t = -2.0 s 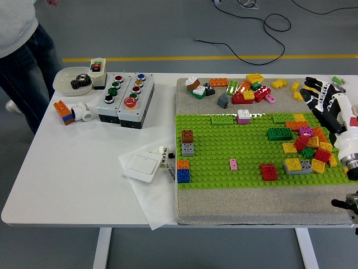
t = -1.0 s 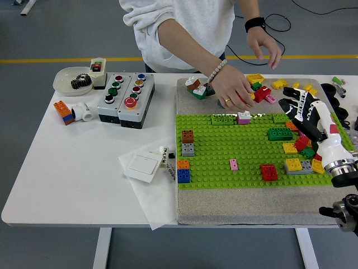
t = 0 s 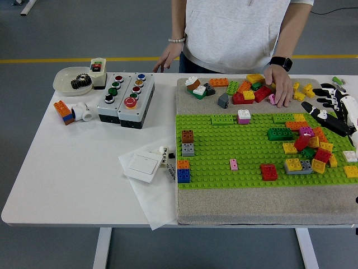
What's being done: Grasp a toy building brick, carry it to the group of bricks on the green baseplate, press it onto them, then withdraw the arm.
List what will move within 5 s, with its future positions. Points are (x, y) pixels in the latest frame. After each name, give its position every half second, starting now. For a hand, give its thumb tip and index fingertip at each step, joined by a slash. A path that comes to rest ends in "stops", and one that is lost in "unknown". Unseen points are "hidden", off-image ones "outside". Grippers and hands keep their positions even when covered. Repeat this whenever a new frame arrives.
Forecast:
five-fingered robot hand: (302, 103)/(313, 90) (296, 131)/(310, 100) (309, 144)/(311, 118) (325, 153)/(323, 132) (339, 159)/(336, 141) (322, 157)/(319, 141) (315, 161)/(313, 145) (311, 155)/(309, 139) (307, 153)/(304, 134) (306, 154)/(303, 130) (300, 151)/(301, 126)
human hand (bead bracelet) on the left: (168, 68)/(162, 72) (170, 66)/(164, 72) (170, 56)/(167, 60) (173, 53)/(171, 56) (173, 58)/(170, 62) (173, 58)/(171, 62) (171, 57)/(169, 61) (167, 61)/(165, 65) (165, 63)/(162, 67) stops
human hand (black watch) on the right: (268, 84)/(276, 103) (265, 88)/(275, 104) (268, 90)/(274, 101) (270, 91)/(273, 100) (267, 89)/(272, 101) (292, 96)/(300, 104) (295, 111)/(311, 116) (300, 115)/(317, 119) (307, 118)/(325, 119) (288, 113)/(305, 118) (284, 112)/(299, 119)

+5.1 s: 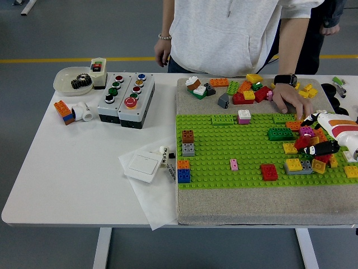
small pink toy brick: (270, 96) (270, 96) (270, 96) (270, 96) (270, 96) (268, 97) (266, 100) stops
five-fingered robot hand: (299, 150)/(301, 126) (295, 151)/(298, 128) (293, 153)/(295, 131) (293, 151)/(297, 134) (293, 148)/(298, 135) (293, 146)/(299, 135) (292, 145)/(299, 136) (298, 139)/(306, 132) (299, 135)/(306, 129) (310, 142)/(318, 134) (310, 147)/(324, 135)
human hand (bead bracelet) on the left: (165, 63)/(163, 67) (166, 63)/(163, 67) (166, 62)/(163, 66) (166, 62)/(163, 66) (166, 63)/(163, 66) (165, 63)/(163, 67) (165, 63)/(162, 67) (158, 67)/(151, 70) (148, 73)/(133, 74) (147, 75)/(128, 75) (147, 75)/(128, 75)
human hand (black watch) on the right: (284, 112)/(299, 119) (284, 112)/(299, 119) (284, 112)/(299, 119) (284, 112)/(299, 119) (284, 112)/(299, 119) (284, 112)/(299, 119) (284, 112)/(300, 119) (284, 112)/(300, 119) (283, 112)/(300, 119) (285, 116)/(302, 123) (293, 134)/(306, 142)

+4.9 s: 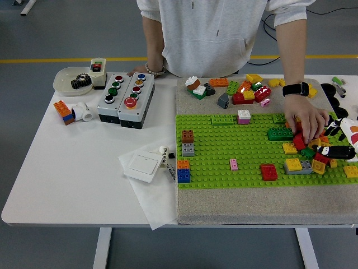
red toy brick: (299, 142) (300, 145) (303, 143) (298, 145) (295, 146) stops
five-fingered robot hand: (312, 146)/(325, 135) (302, 152)/(318, 133) (295, 148)/(311, 126) (292, 147)/(308, 126) (289, 147)/(307, 128) (287, 149)/(306, 133) (286, 151)/(304, 137) (284, 151)/(302, 138) (285, 154)/(303, 141) (284, 152)/(300, 141) (288, 149)/(299, 139)
human hand (black watch) on the right: (294, 133)/(306, 142) (288, 138)/(306, 141) (299, 134)/(314, 143) (290, 135)/(306, 143) (289, 122)/(305, 128) (290, 100)/(303, 109) (281, 101)/(294, 114) (281, 104)/(293, 115) stops

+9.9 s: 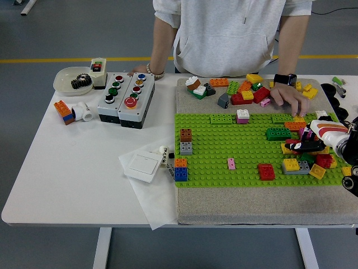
red toy brick: (294, 145) (294, 145) (296, 144) (293, 140) (288, 138) (282, 144) (278, 149) (282, 153) (284, 156) (286, 159) (289, 159)
five-fingered robot hand: (285, 146)/(302, 140) (286, 149)/(304, 141) (288, 146)/(304, 140) (284, 143)/(300, 137) (280, 142)/(295, 136) (274, 148)/(289, 140) (271, 155)/(284, 144) (276, 159)/(287, 149) (279, 163)/(290, 151) (281, 167)/(292, 154) (283, 167)/(294, 154)

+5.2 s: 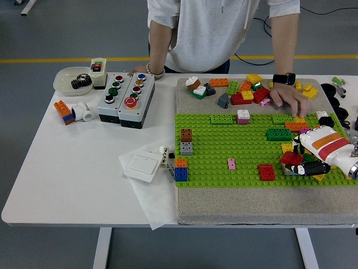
red toy brick: (291, 159) (291, 161) (291, 163) (289, 164) (288, 165) (289, 166) (287, 167) (281, 170) (276, 171) hidden hidden
five-fingered robot hand: (285, 166)/(296, 154) (285, 168)/(296, 156) (284, 170)/(295, 157) (283, 172)/(291, 157) (283, 172)/(290, 158) (281, 174)/(289, 158) (281, 174)/(287, 157) (278, 175)/(283, 153) (269, 178)/(272, 153) (256, 196)/(257, 167) (252, 206)/(252, 177)

